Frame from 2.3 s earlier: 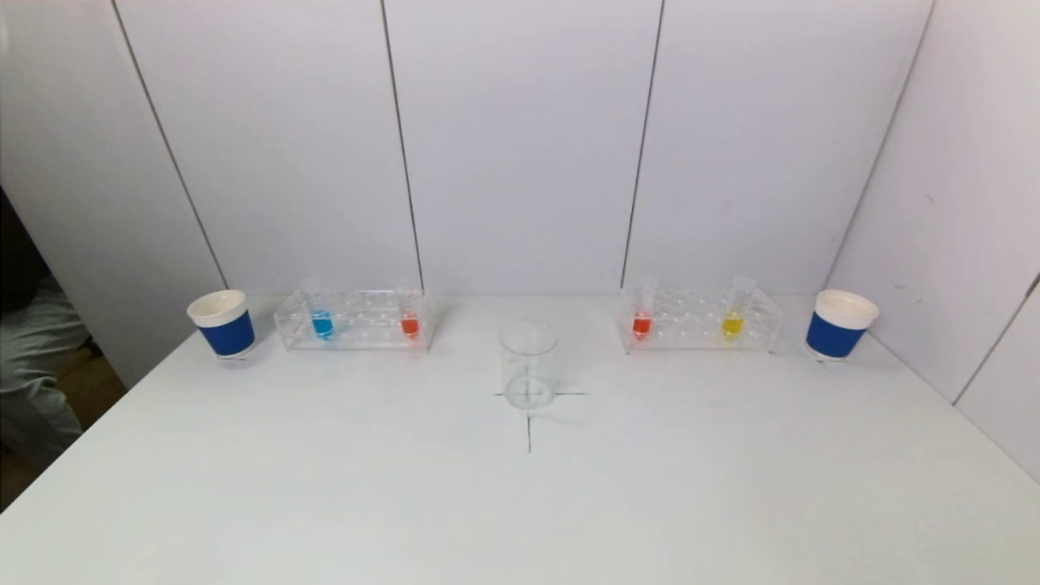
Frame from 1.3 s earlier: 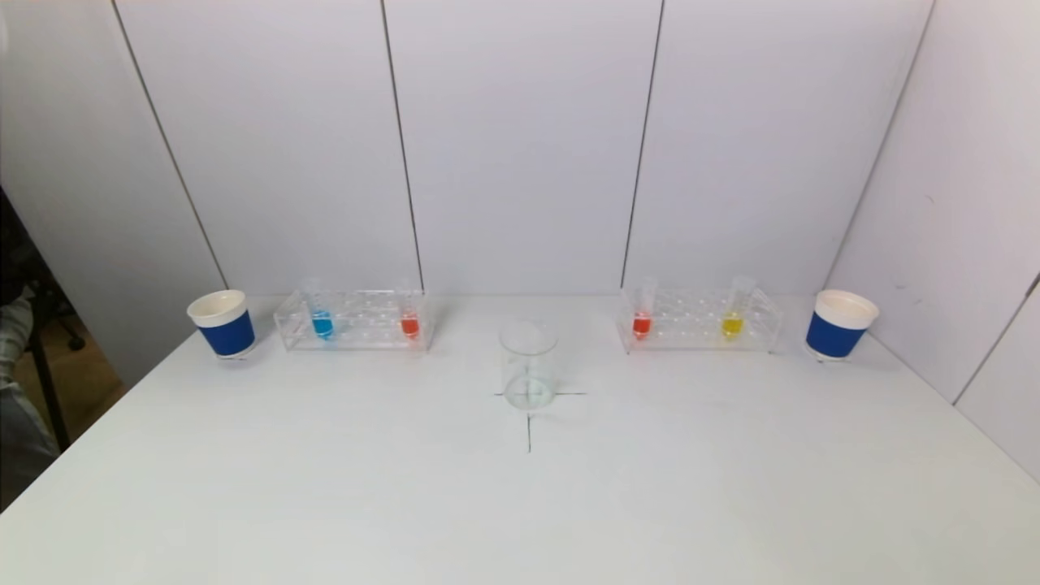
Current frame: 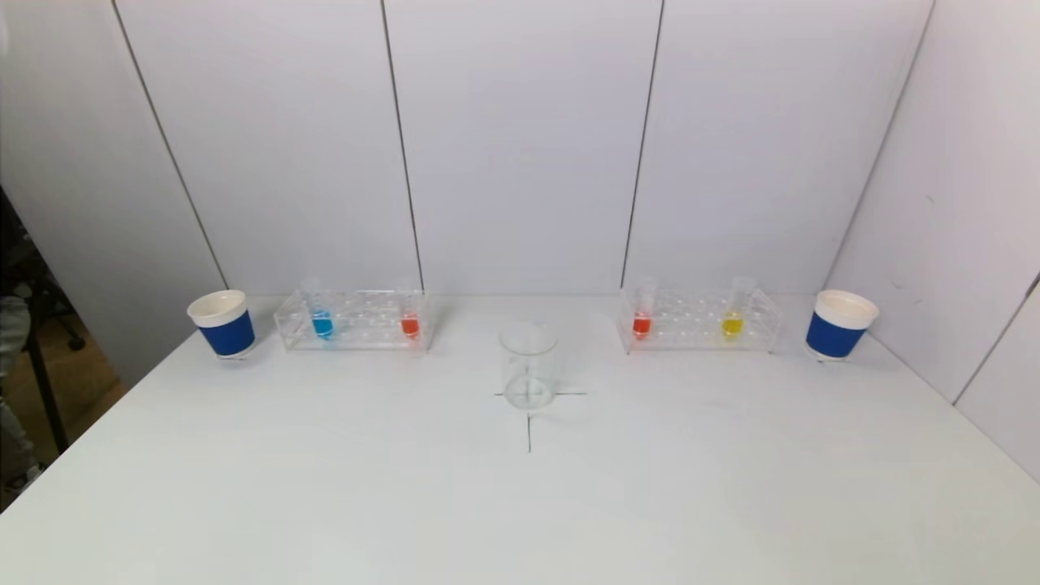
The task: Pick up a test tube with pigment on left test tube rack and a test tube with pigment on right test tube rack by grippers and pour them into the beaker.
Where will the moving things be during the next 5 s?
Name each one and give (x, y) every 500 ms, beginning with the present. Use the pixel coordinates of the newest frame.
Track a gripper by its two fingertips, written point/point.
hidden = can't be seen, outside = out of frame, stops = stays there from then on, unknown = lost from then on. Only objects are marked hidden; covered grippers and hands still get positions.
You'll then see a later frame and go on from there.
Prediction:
robot's left gripper: outside outside outside/(50, 345) (40, 295)/(156, 286) (123, 277)/(210, 272) (190, 282)/(262, 280) (242, 281)/(306, 283) (254, 287)/(315, 288) (261, 286)/(320, 287) stops

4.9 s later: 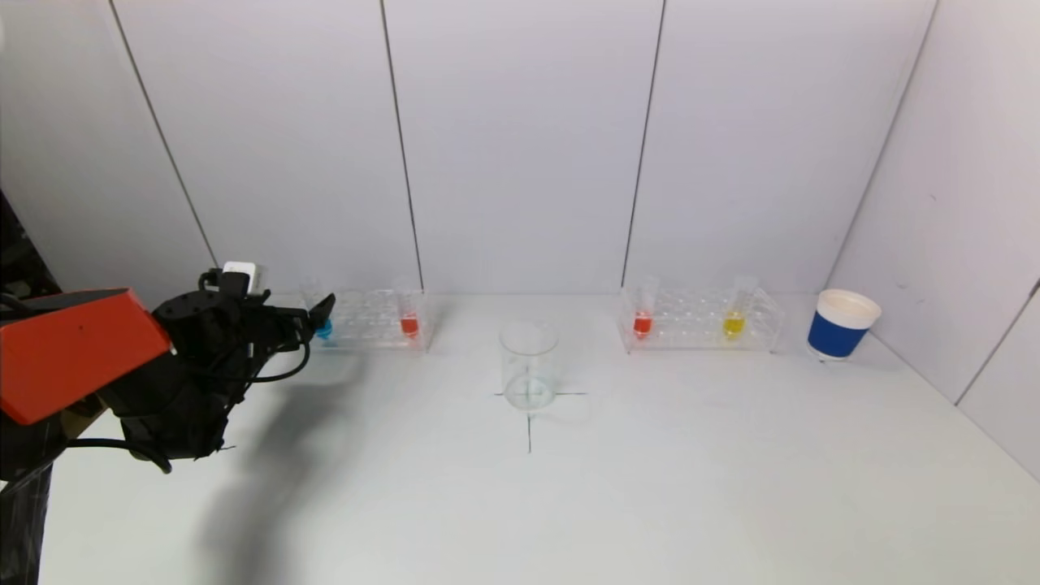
robot's left gripper: (266, 289)/(325, 291) (270, 287)/(329, 290) (278, 283)/(337, 285) stops

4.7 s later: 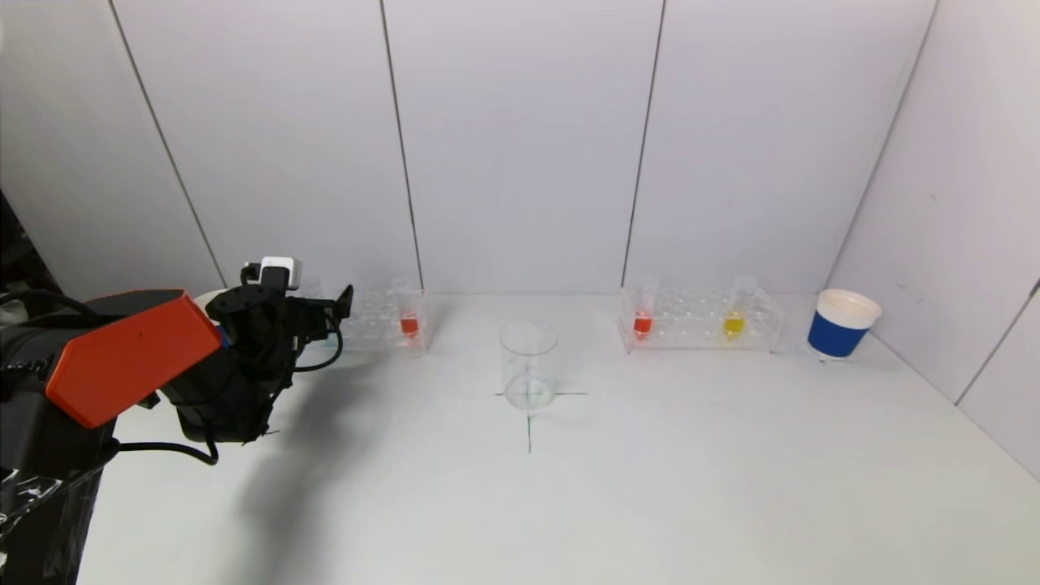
test tube with blue pigment: (319, 310) (319, 310) (319, 310) (319, 310) (319, 310) (319, 310) (319, 310) (315, 302) (305, 269) (307, 206) (346, 189)
robot's left gripper: (283, 282)/(342, 282) (283, 282)/(343, 281) (283, 281)/(342, 281) (283, 282)/(343, 282) (288, 282)/(338, 282) (306, 282)/(320, 282) (306, 282)/(320, 282) (303, 275)/(317, 275) (291, 239)/(307, 239) (286, 169)/(302, 169) (334, 125)/(350, 126)

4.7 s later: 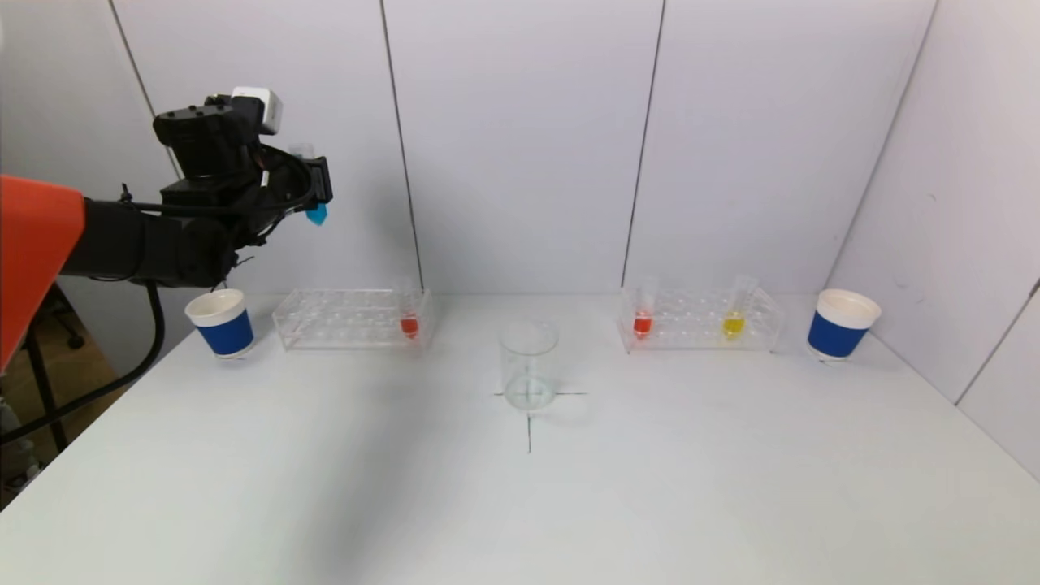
test tube with blue pigment: (309, 184) (364, 191) (420, 199) (453, 216) (469, 230) (482, 242) (487, 252) (488, 259) (492, 262) (498, 259) (501, 272)
robot's left gripper: (296, 149)/(312, 149) (358, 119)/(374, 121) (427, 152)/(440, 158) (461, 186)/(472, 196) (490, 204)/(497, 217) (502, 207)/(509, 221) (509, 231)/(514, 249) (508, 240)/(511, 258) (511, 244)/(513, 261) (520, 236)/(522, 253) (523, 251)/(525, 268)

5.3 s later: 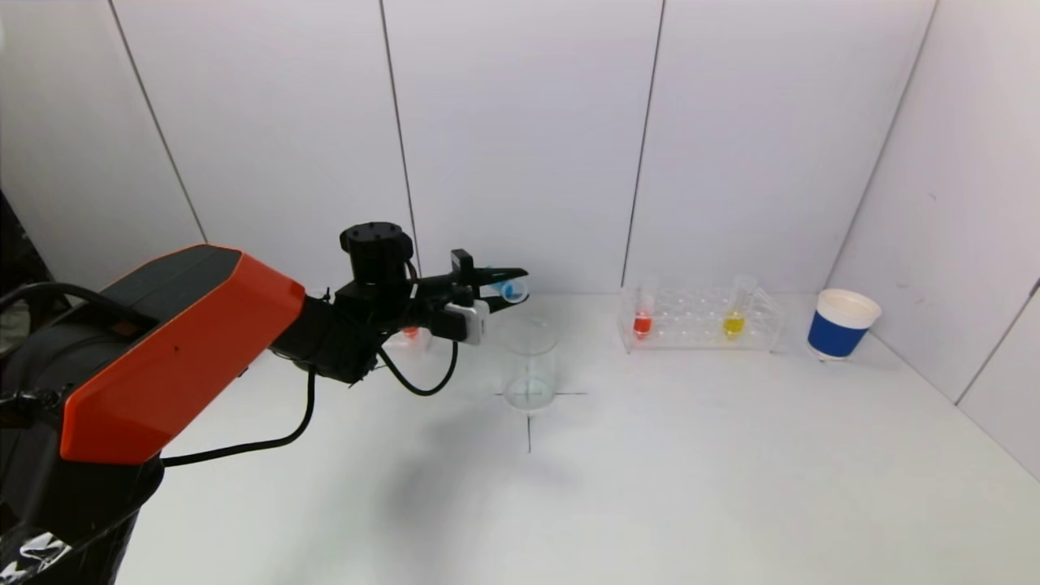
test tube with blue pigment: (504, 284) (504, 287) (505, 283) (507, 278) (508, 279) (510, 277) (512, 272) (511, 270) (510, 267) (510, 267) (491, 225)
robot's left gripper: (524, 267)/(525, 283) (525, 273)/(525, 289) (526, 270)/(526, 285) (527, 263)/(526, 278) (528, 265)/(527, 280) (529, 262)/(527, 276) (530, 262)/(527, 275) (530, 263)/(527, 275) (531, 256)/(527, 269) (529, 255)/(526, 269) (512, 200)/(515, 217)

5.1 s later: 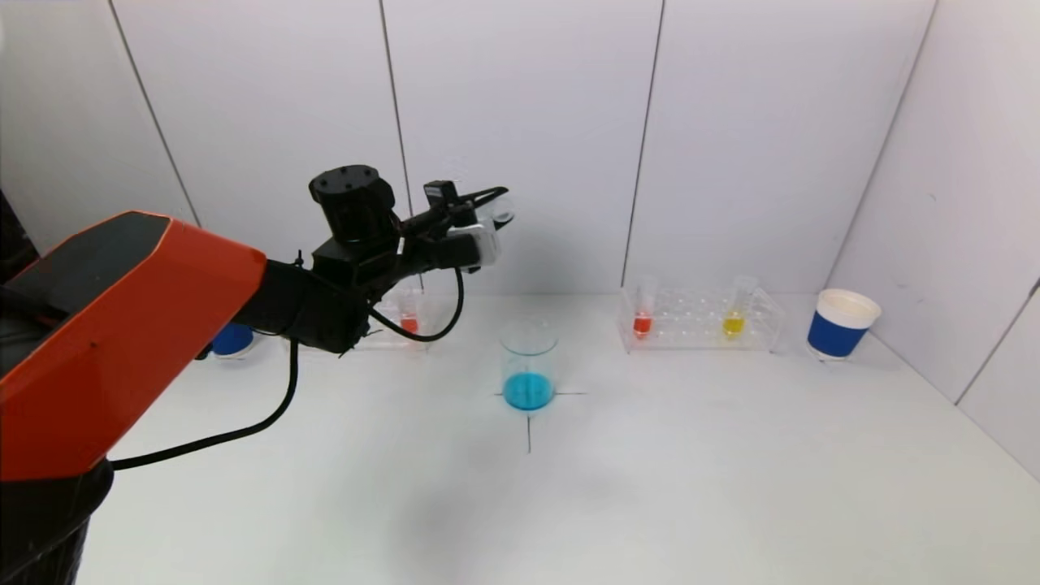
test tube with blue pigment: (486, 213) (419, 155) (309, 117) (178, 131) (123, 170) (134, 214) (164, 243) (190, 261) (207, 279) (217, 290) (218, 292)
robot's left gripper: (503, 185)/(508, 202) (439, 106)/(453, 122) (314, 67)/(336, 76) (137, 74)/(164, 77) (85, 138)/(110, 137) (102, 184)/(124, 182) (149, 216)/(168, 215) (171, 234)/(189, 232) (187, 252)/(204, 250) (193, 262)/(210, 260) (193, 262)/(210, 260)

